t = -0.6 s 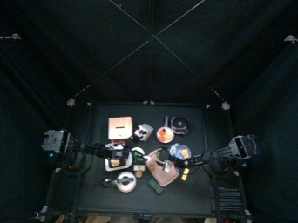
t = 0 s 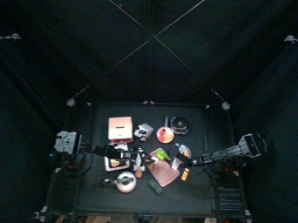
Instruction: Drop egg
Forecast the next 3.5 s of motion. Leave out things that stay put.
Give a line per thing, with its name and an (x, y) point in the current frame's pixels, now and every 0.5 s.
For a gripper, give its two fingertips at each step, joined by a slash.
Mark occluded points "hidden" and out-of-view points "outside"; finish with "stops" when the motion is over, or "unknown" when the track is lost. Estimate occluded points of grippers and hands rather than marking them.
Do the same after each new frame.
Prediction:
white egg: (154, 160) (156, 163) (157, 166) (161, 178) (163, 179) stops
robot's left gripper: (151, 156)/(153, 161) (157, 160)/(159, 166) stops

